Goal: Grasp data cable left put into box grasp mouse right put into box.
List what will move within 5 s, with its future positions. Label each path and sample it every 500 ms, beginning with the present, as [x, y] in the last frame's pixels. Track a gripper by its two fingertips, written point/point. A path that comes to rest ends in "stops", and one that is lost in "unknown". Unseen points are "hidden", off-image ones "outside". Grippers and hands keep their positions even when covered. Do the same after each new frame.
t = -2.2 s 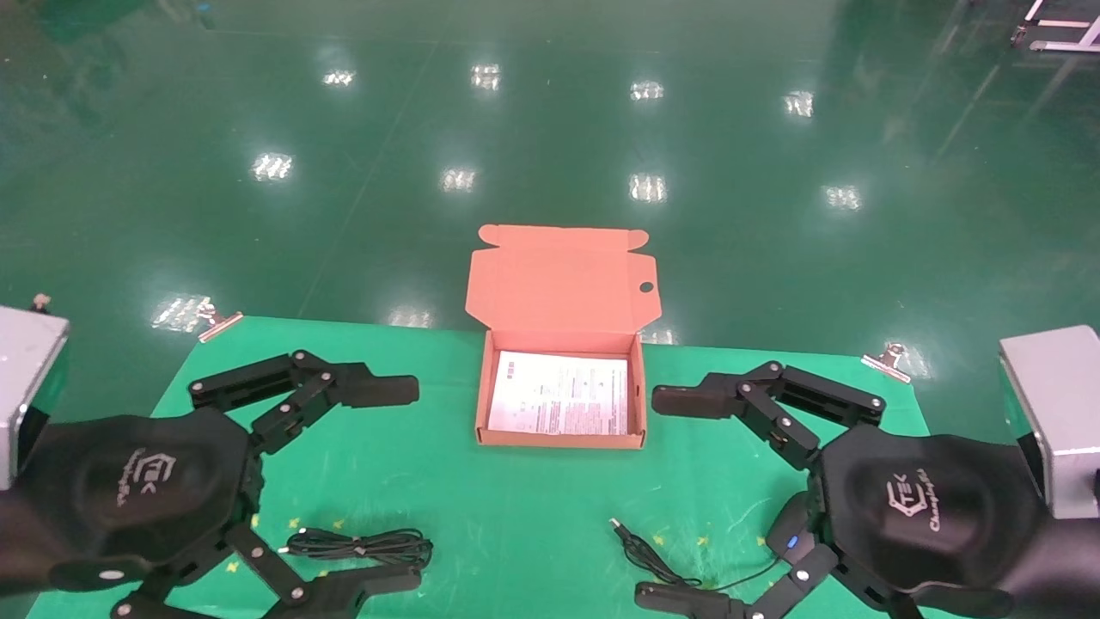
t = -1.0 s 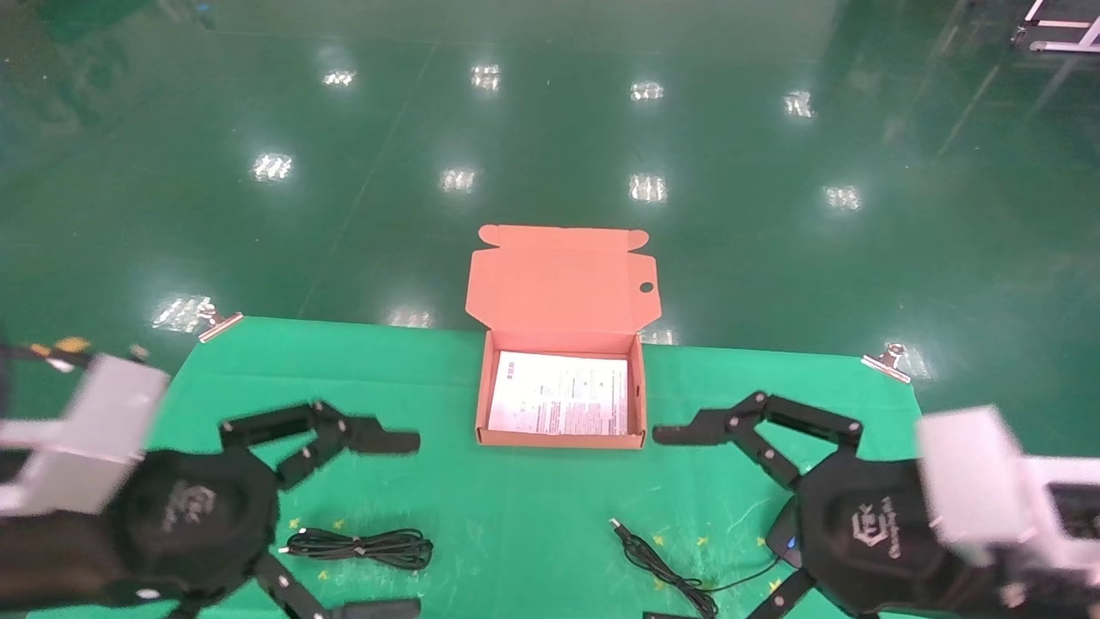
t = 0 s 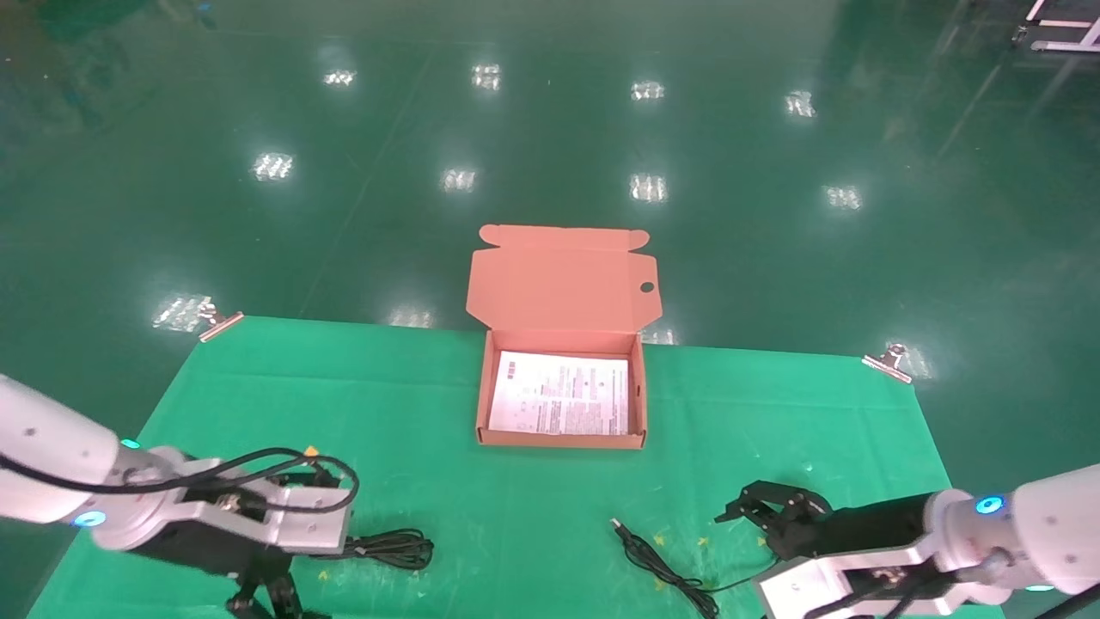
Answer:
black coiled data cable: [359, 547] [359, 547] [359, 547] [359, 547] [359, 547] [359, 547] [361, 548] [343, 547] [335, 489] [353, 343] [395, 216]
black wired mouse: [797, 526] [797, 526] [797, 526] [797, 526] [797, 526] [797, 526] [797, 526] [794, 518] [752, 465] [662, 347] [615, 253]
robot's left gripper: outside/[352, 536] [338, 588]/[347, 514] [353, 593]/[353, 524] [351, 592]/[348, 527] [350, 590]/[346, 526] [351, 586]/[348, 529] [354, 576]/[353, 542] [347, 567]/[347, 556] [311, 501]/[311, 492] [349, 333]/[348, 325] [390, 207]/[388, 198]
robot's right gripper: outside/[719, 538] [728, 615]/[704, 538] outside/[682, 550] outside/[676, 552] [688, 617]/[682, 548] [687, 616]/[681, 551] [681, 606]/[678, 564] [685, 587]/[684, 575] [703, 459]/[704, 453] [664, 238]/[666, 232] [589, 129]/[591, 122]

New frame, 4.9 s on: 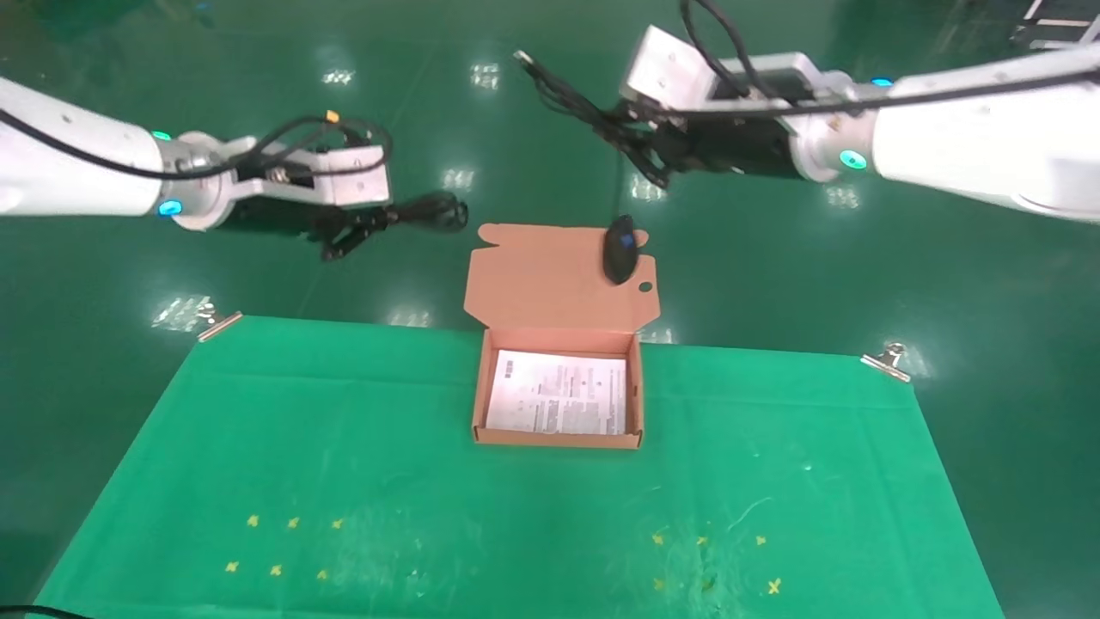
black coiled data cable: [397, 215] [386, 220] [376, 225] [364, 231] [351, 237] [346, 239] [355, 244] [403, 268] [450, 292] [500, 330] [549, 367]
black wired mouse: [621, 249] [592, 270] [563, 291] [539, 327] [517, 373] [516, 395] [527, 400] [531, 403] stops
robot's left gripper: [384, 225]/[383, 216] [395, 175]/[394, 166] [373, 210]/[371, 202] [334, 247]/[332, 239] [326, 252]/[324, 244] [324, 254]/[323, 246] [324, 255]/[323, 246] [335, 262]/[333, 253] [436, 299]/[435, 291] [507, 340]/[507, 333] [550, 378]/[550, 370]
robot's right gripper: [600, 141]/[602, 134] [556, 110]/[558, 102] [546, 159]/[549, 152] [524, 234]/[526, 228] [505, 300]/[507, 294] [549, 346]/[550, 341] [549, 352]/[550, 347] [550, 352]/[550, 341] [607, 324]/[615, 291] [689, 307]/[711, 249] [709, 311]/[736, 246]

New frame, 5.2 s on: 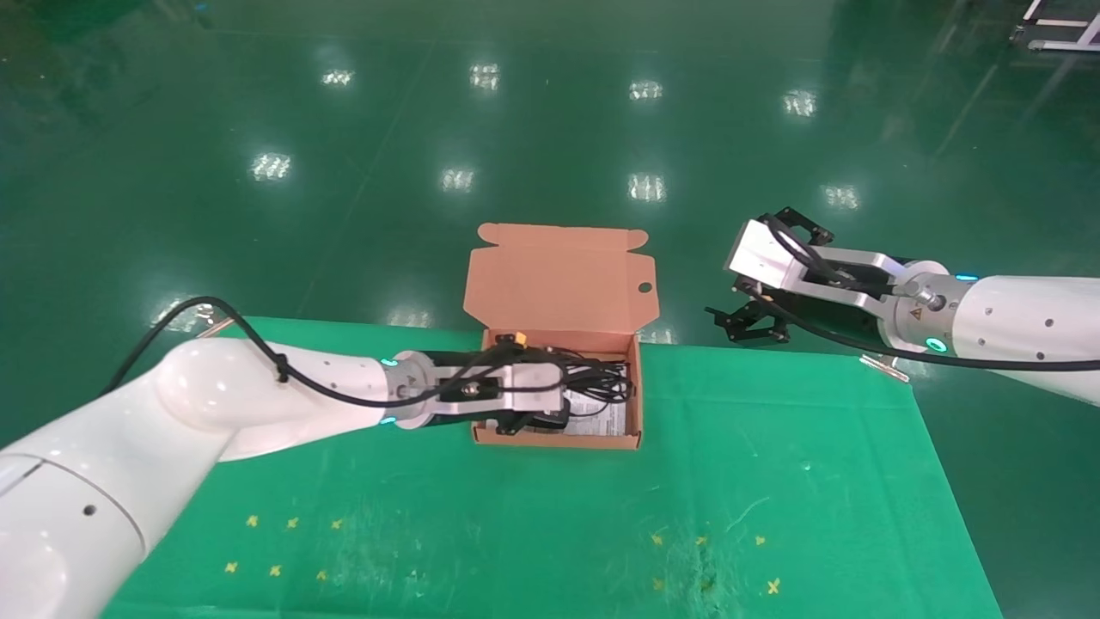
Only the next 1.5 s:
black coiled data cable: [569, 382] [562, 414] [560, 423] [560, 423]
robot's left gripper: [555, 385]/[555, 377] [553, 387]/[553, 376] [524, 296]/[521, 265] [518, 282]/[501, 223]
robot's right gripper: [711, 310]/[738, 244] [711, 309]/[738, 244] [732, 248]/[766, 178] [720, 273]/[755, 205]

